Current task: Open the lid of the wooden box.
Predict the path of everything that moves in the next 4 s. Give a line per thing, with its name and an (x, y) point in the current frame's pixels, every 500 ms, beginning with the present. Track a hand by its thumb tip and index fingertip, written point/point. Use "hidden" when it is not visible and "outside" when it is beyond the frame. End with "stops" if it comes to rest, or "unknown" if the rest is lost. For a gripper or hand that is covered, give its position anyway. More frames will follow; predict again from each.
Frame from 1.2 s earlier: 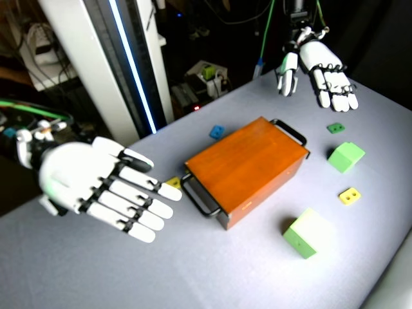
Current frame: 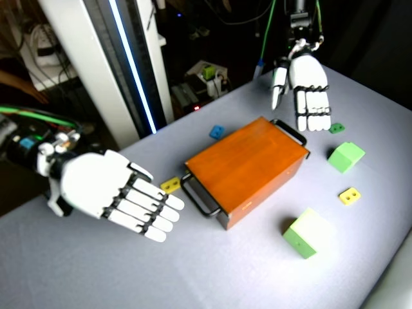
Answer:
wooden box lid with black handles: (247, 166) (247, 166) (247, 166) (247, 165) (250, 162) (274, 165) (282, 185) (289, 204) (295, 220)
left white robot hand: (151, 180)/(183, 206) (158, 181)/(189, 206) (162, 180)/(193, 208) (165, 178)/(195, 213) (167, 171)/(201, 195) (173, 170)/(207, 196) (169, 164)/(202, 187) (166, 158)/(197, 177) (164, 153)/(193, 169)
right white robot hand: (274, 108)/(302, 129) (266, 111)/(293, 134) (263, 113)/(288, 135) (263, 114)/(287, 135) (264, 108)/(292, 124) (277, 104)/(308, 115) (281, 102)/(318, 109) (286, 101)/(329, 102) (289, 99)/(337, 97)

